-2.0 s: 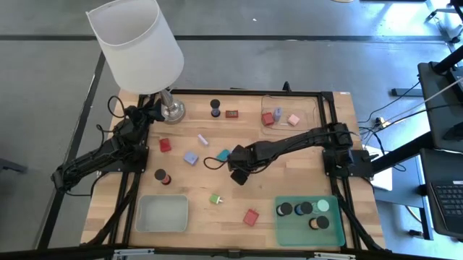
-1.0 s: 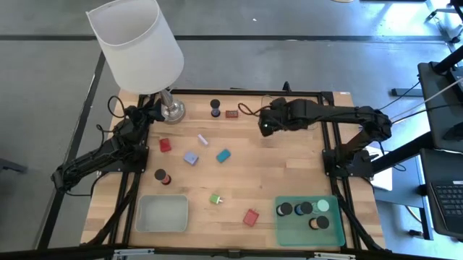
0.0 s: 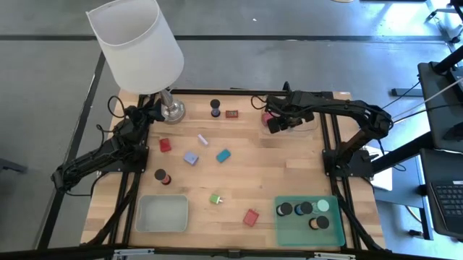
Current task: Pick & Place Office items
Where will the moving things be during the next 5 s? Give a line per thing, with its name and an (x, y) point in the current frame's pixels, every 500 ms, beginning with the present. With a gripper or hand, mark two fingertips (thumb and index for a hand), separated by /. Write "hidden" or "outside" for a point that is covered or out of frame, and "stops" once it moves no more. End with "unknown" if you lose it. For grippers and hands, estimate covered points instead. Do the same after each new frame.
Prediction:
lavender charger plug: hidden (289, 123) (286, 123) (283, 122) (282, 122) (282, 122) (274, 120) (285, 126) (289, 128) stops
robot's right gripper: (285, 126)/(290, 124) (283, 120)/(288, 119) (279, 119)/(283, 117) (276, 117)/(281, 116) (276, 118)/(280, 117) (276, 118)/(280, 117) (273, 114)/(274, 114) (265, 102)/(272, 102) (253, 102)/(266, 101) (240, 113)/(253, 108) (231, 120)/(244, 118)

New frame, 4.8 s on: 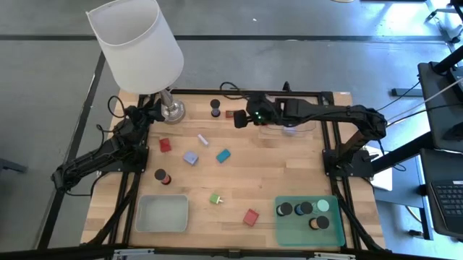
robot's right gripper: (236, 117)/(249, 114) (223, 122)/(234, 119) (214, 104)/(227, 100) (212, 109)/(227, 104) (214, 104)/(228, 97) (215, 97)/(228, 89) (213, 100)/(227, 93) (206, 109)/(218, 99) (209, 112)/(223, 103) (215, 103)/(229, 98) (212, 98)/(226, 93)

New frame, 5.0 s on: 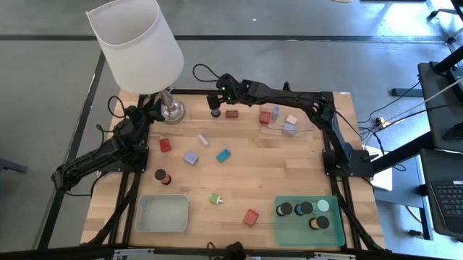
human hand: outside (237, 259)/(239, 251) (235, 258)/(237, 249) (234, 258)/(234, 246) (232, 258)/(231, 245) (230, 258)/(228, 244) (228, 258)/(224, 244) (226, 259)/(221, 243) (225, 259)/(218, 243) (225, 259)/(220, 244) (225, 259)/(223, 245)
robot's right gripper: (212, 98)/(226, 93) (209, 101)/(221, 93) (207, 108)/(218, 96) (208, 107)/(219, 95) (208, 104)/(219, 93) (206, 94)/(218, 83) (202, 94)/(213, 82) (199, 90)/(211, 79) (199, 91)/(211, 78) (198, 94)/(208, 81) (198, 94)/(208, 81)

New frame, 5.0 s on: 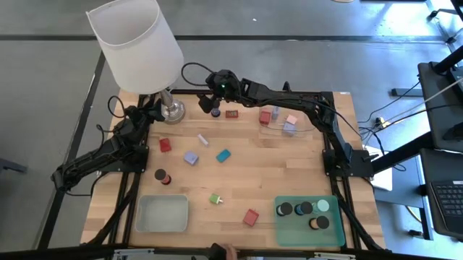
human hand: (225, 259)/(223, 245) (225, 259)/(225, 248) (226, 259)/(227, 252) (245, 250)/(250, 240) (231, 248)/(234, 235) (231, 252)/(234, 241) (232, 255)/(236, 245) (234, 256)/(238, 246) (236, 257)/(240, 248) outside outside
robot's right gripper: (198, 94)/(208, 81) (198, 94)/(208, 82) (201, 101)/(208, 85) (221, 99)/(228, 87) (218, 104)/(218, 88) (208, 101)/(216, 89) (207, 103)/(217, 94) (211, 105)/(220, 96) (216, 102)/(221, 96) (218, 87)/(224, 81) (252, 92)/(256, 83)

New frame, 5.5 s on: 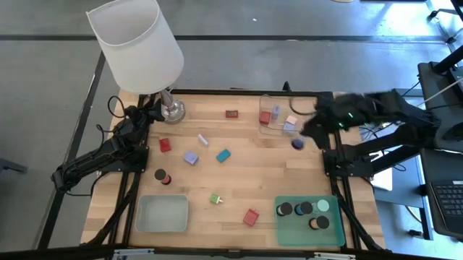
purple bottle with black cap: (300, 142) (302, 191) (309, 226) (296, 229) (290, 228) stops
robot's right gripper: (300, 133)/(303, 126) (300, 183)/(300, 175) (308, 226)/(304, 215) (296, 231)/(293, 220) (289, 234)/(286, 222) (286, 235)/(284, 220) (281, 225)/(277, 209) (250, 179)/(255, 166) (233, 181)/(238, 170) (227, 188)/(229, 175) (219, 202)/(217, 188)

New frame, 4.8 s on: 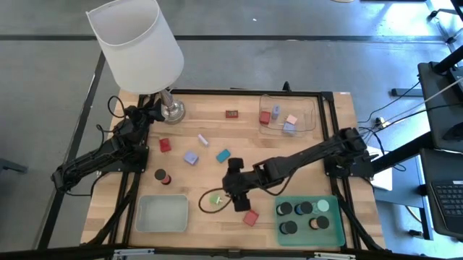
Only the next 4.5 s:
green charger plug: (216, 199) (216, 199) (216, 199) (216, 199) (216, 199) (216, 199) (216, 199) (216, 199) (218, 169) hidden
robot's right gripper: (226, 195)/(224, 181) (214, 204)/(214, 189) (211, 198)/(215, 185) (214, 200)/(219, 189) (214, 203)/(219, 193) (211, 205)/(218, 190) (210, 205)/(216, 190) (212, 200)/(214, 193) (207, 181)/(210, 175) (241, 119)/(245, 114)

